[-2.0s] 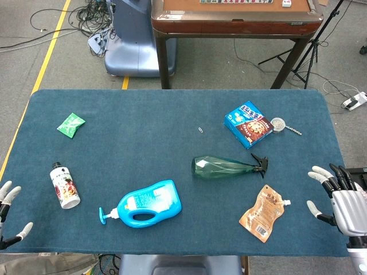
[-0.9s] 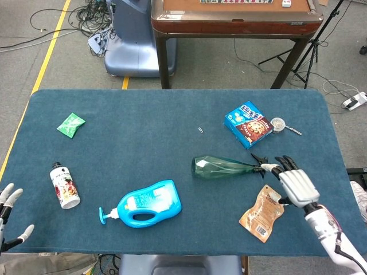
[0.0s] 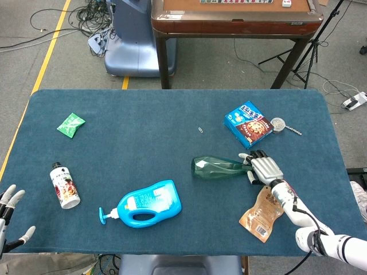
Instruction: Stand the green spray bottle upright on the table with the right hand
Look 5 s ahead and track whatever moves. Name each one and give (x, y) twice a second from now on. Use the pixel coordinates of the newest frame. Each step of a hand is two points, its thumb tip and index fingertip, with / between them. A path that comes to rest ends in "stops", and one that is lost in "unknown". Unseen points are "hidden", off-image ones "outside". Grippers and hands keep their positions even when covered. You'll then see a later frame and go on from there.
green spray bottle: (226, 167) (220, 179) (222, 178) (222, 177) (224, 174) (233, 163) (234, 162) (235, 160) (235, 160) (235, 161) (229, 162)
left robot hand: (34, 227)/(15, 186) (34, 227)/(14, 186) (29, 229)/(9, 189) (22, 233)/(8, 198) (22, 233)/(8, 198) (24, 233)/(9, 197) (24, 233)/(4, 194) (27, 233)/(4, 192) (30, 233)/(8, 192) (32, 233)/(11, 192) (34, 233)/(14, 191)
right robot hand: (249, 172)/(239, 155) (244, 187)/(234, 163) (221, 192)/(202, 162) (195, 188)/(171, 161) (192, 180)/(169, 156) (203, 164)/(187, 136) (219, 154)/(202, 126) (236, 158)/(219, 133) (244, 167)/(229, 151) (239, 172)/(222, 162) (234, 173)/(218, 168)

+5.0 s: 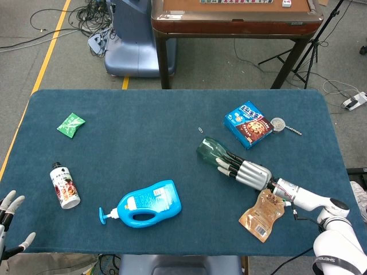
green spray bottle: (229, 162) (215, 160) (209, 158) (206, 157) (200, 158) (196, 159) (197, 159) (200, 158) (198, 152) (211, 157) (221, 162)
left robot hand: (34, 233)/(14, 191) (33, 234)/(13, 193) (32, 235)/(12, 193) (32, 236)/(11, 194) (30, 238)/(9, 196) (29, 238)/(7, 197) (28, 238)/(6, 197) (26, 238)/(3, 197) (29, 237)/(8, 195) (30, 237)/(10, 195) (33, 236)/(13, 194)
right robot hand: (234, 173)/(218, 168) (222, 170)/(206, 163) (217, 168)/(200, 157) (217, 168)/(200, 158) (201, 175)/(183, 170) (194, 175)/(174, 170) (194, 175)/(173, 161) (194, 175)/(179, 163) (201, 167)/(190, 155) (214, 168)/(209, 153) (223, 169)/(222, 152)

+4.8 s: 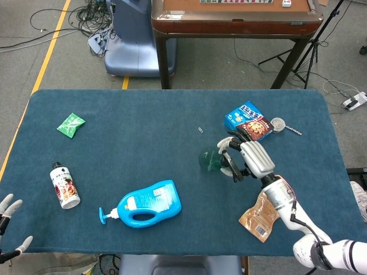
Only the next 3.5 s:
left robot hand: (32, 237)/(12, 195) (34, 236)/(15, 194) (35, 236)/(16, 194) (35, 237)/(16, 195) (34, 237)/(15, 195) (34, 235)/(15, 193) (35, 231)/(17, 190) (36, 227)/(17, 185)
right robot hand: (221, 170)/(220, 152) (227, 168)/(226, 151) (225, 168)/(225, 152) (221, 171)/(221, 155) (222, 172)/(220, 146) (228, 175)/(226, 142) (243, 178)/(241, 141) (286, 183)/(288, 150)

